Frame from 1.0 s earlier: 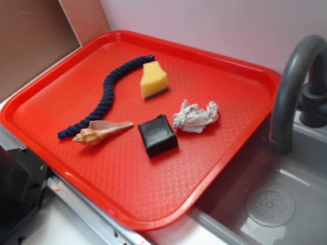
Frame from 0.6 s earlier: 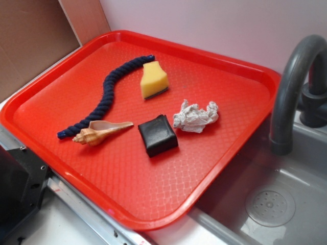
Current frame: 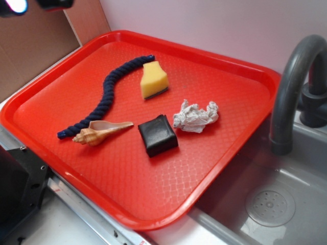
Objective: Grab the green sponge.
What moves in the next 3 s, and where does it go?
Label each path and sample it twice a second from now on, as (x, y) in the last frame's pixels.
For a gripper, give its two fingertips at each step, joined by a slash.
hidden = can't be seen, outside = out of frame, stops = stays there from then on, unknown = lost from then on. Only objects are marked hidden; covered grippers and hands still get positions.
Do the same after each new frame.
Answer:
yellow and green sponge: (154, 81) (154, 81) (154, 81) (153, 82) (148, 88) (134, 75) (110, 16)
robot's right gripper: (24, 15)/(60, 10) (95, 26)/(135, 14) (134, 54)/(172, 47) (144, 78)/(179, 73) (148, 95)/(172, 91) (142, 81)/(158, 81) (129, 26)/(140, 27)

